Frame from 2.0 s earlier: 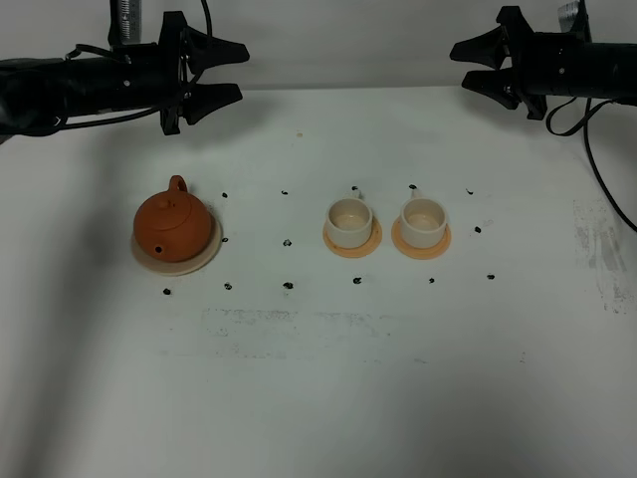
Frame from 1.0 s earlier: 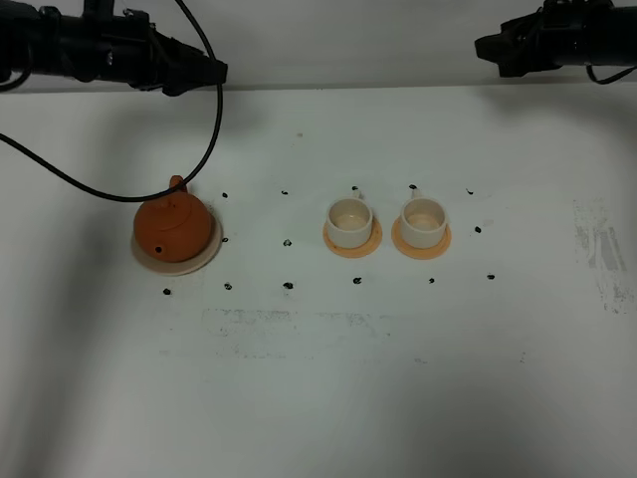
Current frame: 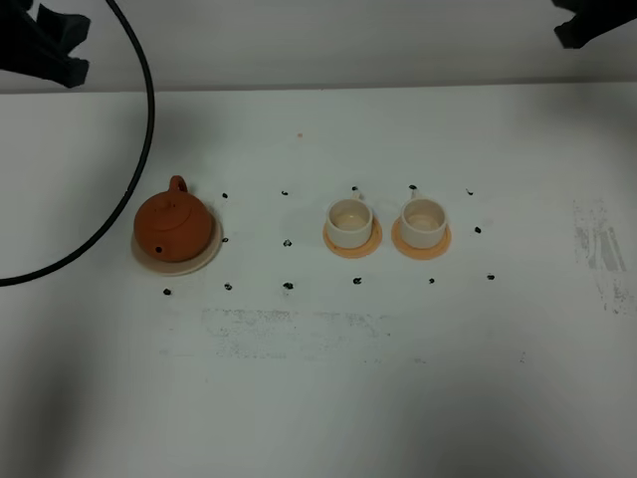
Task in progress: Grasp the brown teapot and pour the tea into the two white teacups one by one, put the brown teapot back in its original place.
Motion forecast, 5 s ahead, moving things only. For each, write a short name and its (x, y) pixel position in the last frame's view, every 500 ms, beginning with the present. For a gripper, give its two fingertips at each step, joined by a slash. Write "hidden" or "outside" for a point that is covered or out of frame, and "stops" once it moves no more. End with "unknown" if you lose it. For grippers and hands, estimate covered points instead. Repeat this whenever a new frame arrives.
left gripper: (89, 23)/(86, 70) (106, 16)/(97, 72) (106, 48)/(97, 95) (108, 94)/(79, 132) (118, 128)/(85, 158) (125, 132)/(95, 156) (123, 137)/(93, 159) (119, 150)/(88, 162) (132, 136)/(101, 136) (174, 141)/(138, 139) (185, 167)/(150, 166)

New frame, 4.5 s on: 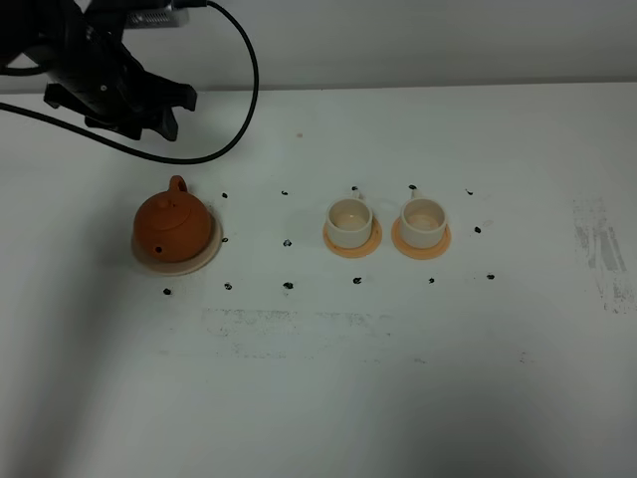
left gripper: (173, 139)/(137, 138) (185, 166)/(149, 165) (188, 179)/(152, 176) (193, 183)/(159, 179) (193, 184)/(160, 180) (185, 185)/(159, 181) (177, 186)/(158, 181) (170, 186)/(154, 182) (160, 188)/(144, 185) (153, 190)/(137, 186) (151, 184)/(135, 179)

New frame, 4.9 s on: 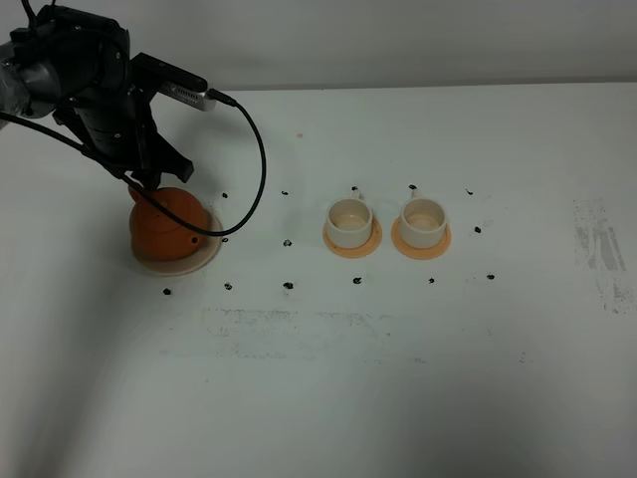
left gripper: (151, 190)/(135, 186) (149, 163)/(132, 158) (129, 152)/(112, 153) (93, 170)/(79, 187) (126, 181)/(112, 195) (135, 186)/(120, 197) (124, 194)/(109, 200) (116, 201)/(100, 206) (113, 213)/(99, 218) (114, 226)/(100, 234) (116, 237)/(105, 248)

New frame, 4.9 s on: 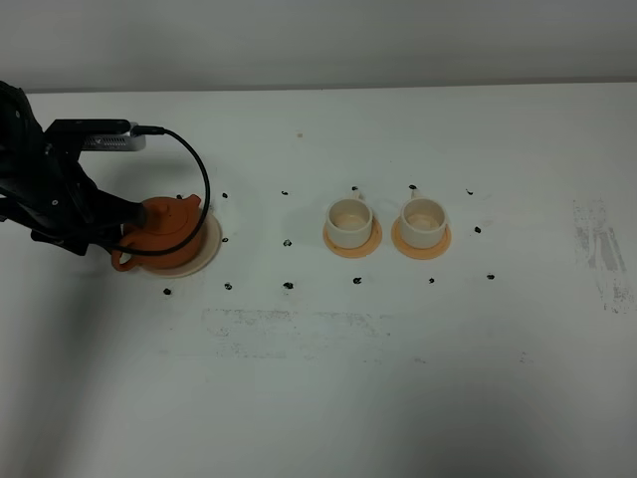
brown teapot: (163, 233) (161, 233) (159, 233) (160, 233) (161, 233) (162, 233) (162, 233) (159, 222) (170, 186) (221, 152) (292, 143)
left gripper: (119, 238)/(108, 249) (100, 232)/(89, 246) (92, 231)/(83, 246) (116, 244)/(105, 257) (119, 247)/(107, 259) (122, 252)/(125, 264) (121, 254)/(130, 265) (118, 244)/(128, 254) (128, 209)/(138, 220) (180, 171)/(187, 182) (255, 151)/(258, 163)

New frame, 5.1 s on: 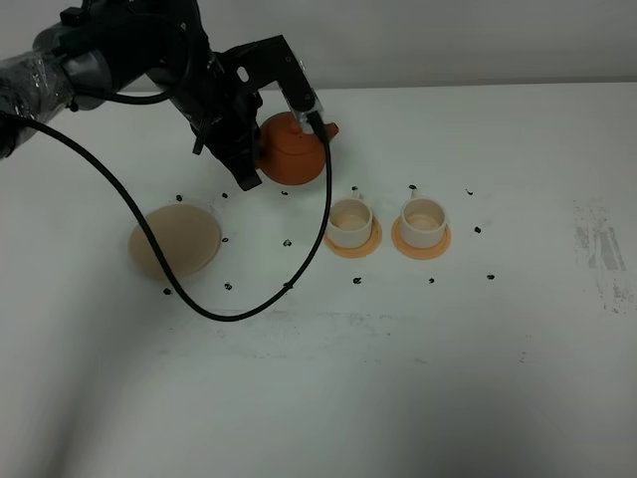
brown teapot: (292, 148) (293, 158) (297, 168) (302, 174) (302, 176) (305, 174) (308, 171) (309, 168) (311, 166) (313, 161) (314, 157)
left gripper: (255, 152)/(257, 164) (254, 151)/(254, 164) (258, 153)/(256, 165) (265, 154)/(262, 166) (270, 152)/(267, 163) (277, 147)/(273, 158) (282, 142)/(278, 153) (286, 138)/(282, 148) (289, 134)/(285, 144) (293, 129)/(289, 139) (295, 124)/(291, 134)

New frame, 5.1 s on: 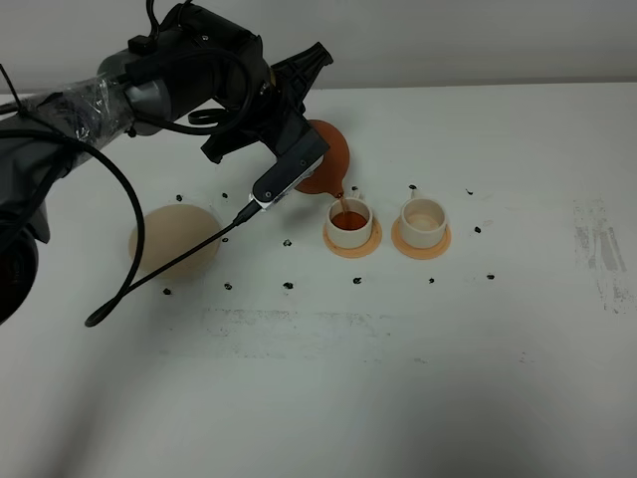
brown teapot: (314, 157) (317, 159) (320, 159) (321, 157) (321, 156) (325, 157) (325, 157) (312, 157) (295, 146) (281, 158) (269, 224)
left gripper: (295, 124)/(291, 134) (299, 126)/(295, 136) (302, 126)/(298, 136) (303, 124)/(299, 134) (304, 123)/(300, 133) (308, 123)/(304, 133) (309, 123)/(305, 133) (286, 127)/(282, 138) (257, 127)/(253, 139) (234, 160)/(238, 173) (226, 237)/(233, 249)

